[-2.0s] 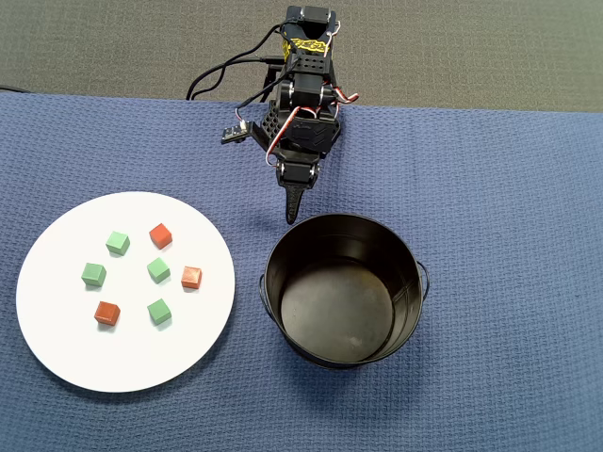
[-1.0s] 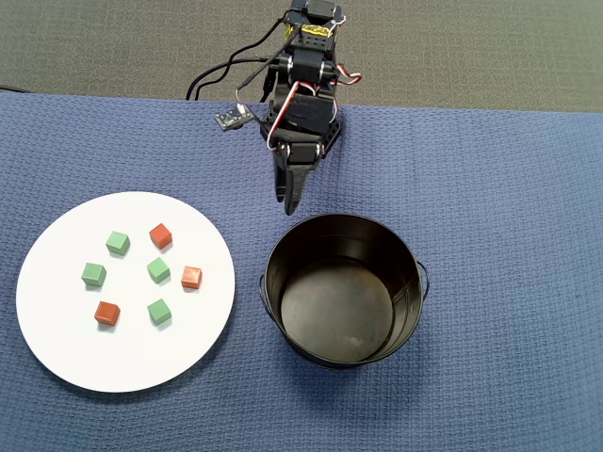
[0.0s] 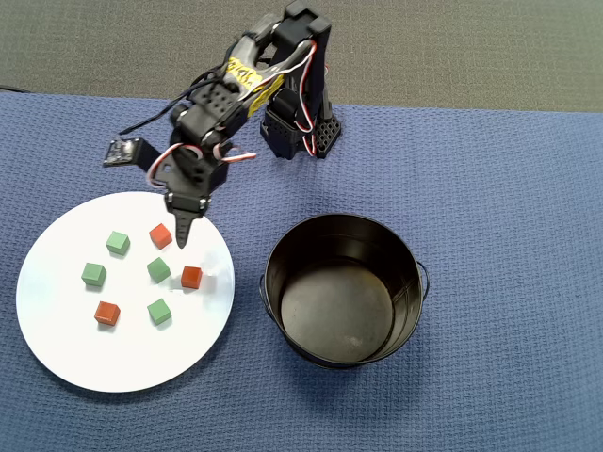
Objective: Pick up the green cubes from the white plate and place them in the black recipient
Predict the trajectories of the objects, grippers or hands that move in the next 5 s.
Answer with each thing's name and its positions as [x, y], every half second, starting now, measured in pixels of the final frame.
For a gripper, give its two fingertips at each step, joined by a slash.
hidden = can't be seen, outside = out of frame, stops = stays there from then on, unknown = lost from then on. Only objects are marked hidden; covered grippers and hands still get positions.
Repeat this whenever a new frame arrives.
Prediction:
green cube: [158, 269] [158, 269] [158, 269] [158, 269] [158, 269] [158, 269] [158, 269] [158, 269] [158, 269] [162, 262] [166, 255]
gripper: [189, 222]/[184, 238] [175, 230]/[162, 247] [170, 231]/[159, 246] [129, 253]/[139, 272] [123, 260]/[138, 278] [136, 262]/[151, 279] [136, 265]/[148, 279] [141, 271]/[152, 284] [151, 274]/[161, 285] [153, 275]/[155, 277] [145, 268]/[146, 270]

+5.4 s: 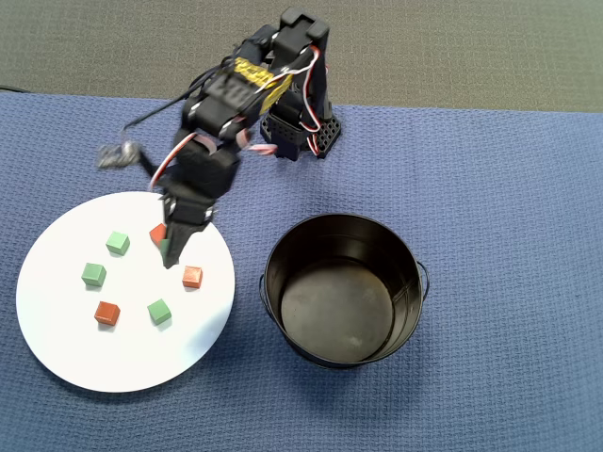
green cube: [170, 249] [312, 281] [364, 327] [350, 323] stops
green cube: [159, 311] [159, 311] [159, 311] [159, 311] [159, 311] [159, 311] [159, 311] [159, 311] [159, 311] [155, 305] [150, 288]
gripper: [166, 257]/[166, 259] [333, 276]/[334, 278] [350, 282]/[362, 298] [162, 273]/[172, 291] [151, 291]/[159, 312] [153, 300]/[163, 321] [146, 301]/[160, 320] [148, 306]/[161, 324] [147, 309]/[156, 323] [150, 307]/[155, 314] [144, 301]/[145, 303]

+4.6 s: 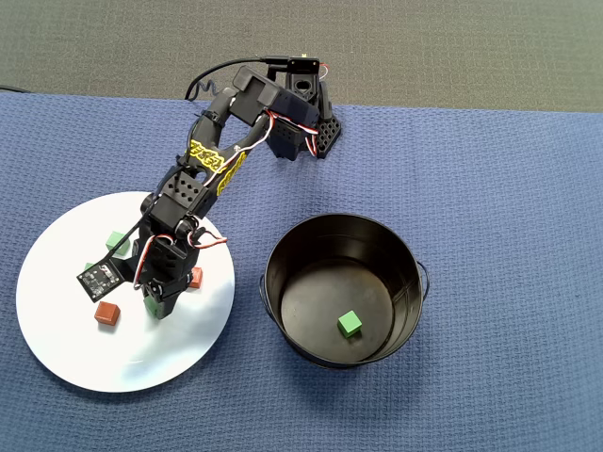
green cube: [350, 323] [350, 323] [350, 323] [351, 326] [355, 338] stops
green cube: [154, 304] [149, 284] [242, 264] [316, 276] stops
gripper: [150, 307]/[152, 310] [145, 286]/[146, 289] [246, 272]/[247, 274] [320, 279]/[326, 287] [243, 259]/[249, 268] [132, 248]/[132, 248] [95, 241]/[98, 247] [73, 231]/[88, 243] [88, 237]/[110, 253] [117, 248]/[139, 263] [116, 245]/[138, 260]

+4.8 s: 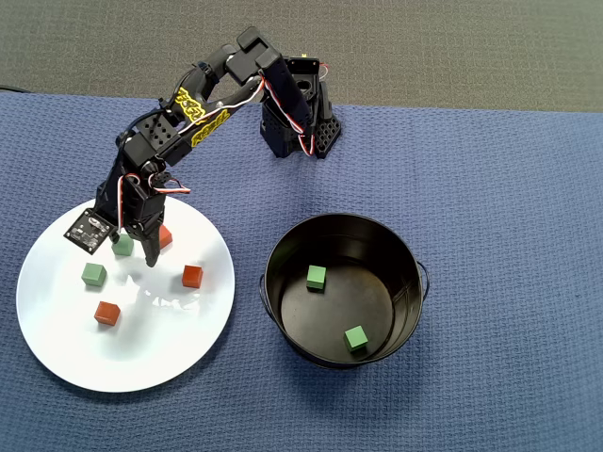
green cube: [122, 244] [122, 244] [122, 244] [122, 244] [122, 244] [117, 242] [141, 244] [186, 249] [232, 254] [302, 286] [347, 308]
gripper: [114, 248]/[136, 263] [115, 242]/[137, 258] [108, 237]/[129, 253] [108, 241]/[129, 257] [107, 244]/[128, 260] [106, 242]/[114, 249] [98, 244]/[101, 246] [107, 249]/[110, 252] [204, 256]/[206, 258] [316, 277]/[317, 280] [319, 262]/[334, 281]

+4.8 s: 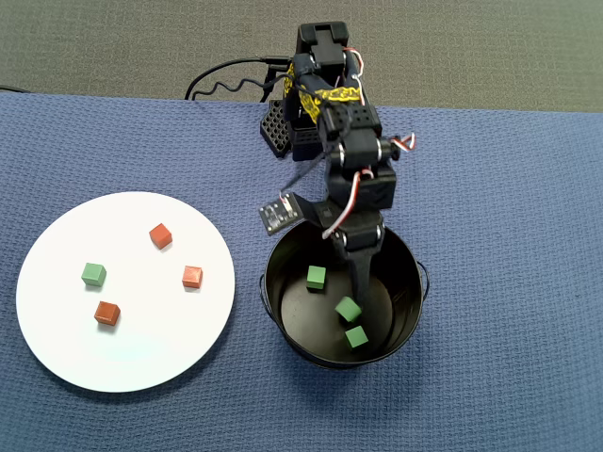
green cube: [93, 274] [93, 274] [93, 274] [93, 274] [93, 274] [93, 274] [91, 273] [82, 266] [80, 266] [83, 267] [140, 263]
gripper: [345, 271]/[355, 292] [167, 271]/[184, 291] [97, 271]/[116, 295] [72, 245]/[99, 268] [69, 259]/[95, 281] [69, 264]/[94, 285] [70, 269]/[88, 285] [68, 268]/[73, 272] [70, 269]/[75, 273] [72, 270]/[75, 272] [106, 266]/[108, 268]

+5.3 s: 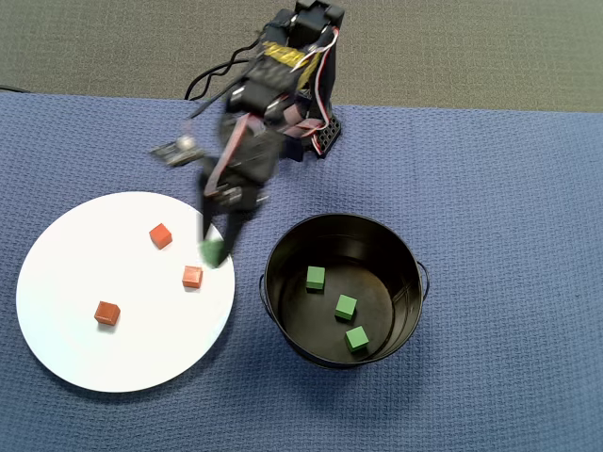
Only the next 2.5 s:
green cube: [213, 251] [258, 293] [304, 335] [313, 344] stops
gripper: [199, 259]/[202, 261] [331, 272]/[332, 274] [308, 254]/[309, 262] [294, 213]/[294, 213] [294, 218]/[294, 218] unknown

